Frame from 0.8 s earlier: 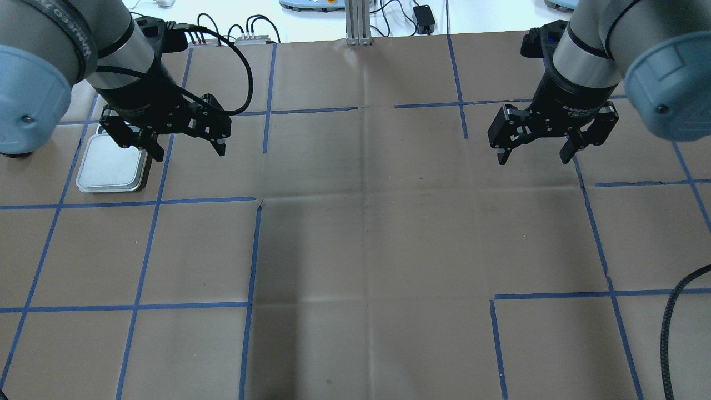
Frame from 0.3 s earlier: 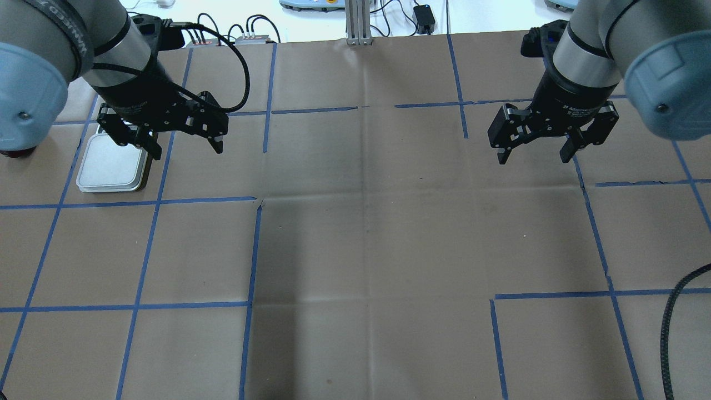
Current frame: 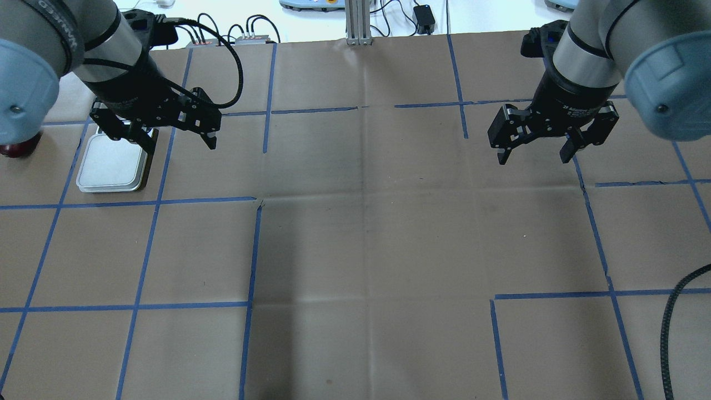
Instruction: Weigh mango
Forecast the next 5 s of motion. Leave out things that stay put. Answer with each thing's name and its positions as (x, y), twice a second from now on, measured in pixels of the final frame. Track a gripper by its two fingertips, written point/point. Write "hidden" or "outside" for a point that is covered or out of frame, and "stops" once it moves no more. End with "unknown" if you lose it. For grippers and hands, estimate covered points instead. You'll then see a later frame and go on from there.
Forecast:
red mango: (18, 136) (18, 136) (18, 136) (18, 136) (18, 136) (15, 133) (10, 130) (5, 126) (13, 123) (51, 127) (76, 133)
robot's left gripper: (155, 150)/(210, 145) (63, 139)/(112, 134) outside/(18, 131) outside outside/(11, 121) (4, 141)/(32, 140) (8, 147)/(28, 146) outside/(19, 137) (2, 137)/(24, 131) (54, 138)/(79, 132) (91, 158)/(116, 152)

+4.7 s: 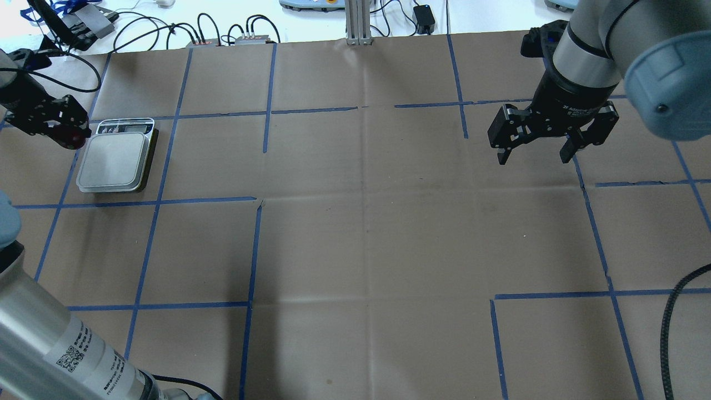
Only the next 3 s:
red mango: (69, 129) (81, 135) (92, 142) (101, 147) stops
robot's left gripper: (72, 148)/(97, 142) (94, 156)/(120, 151) (75, 141)/(113, 133) (91, 126)/(135, 114) (140, 130)/(189, 115) (165, 134)/(216, 123) (177, 137)/(230, 133)

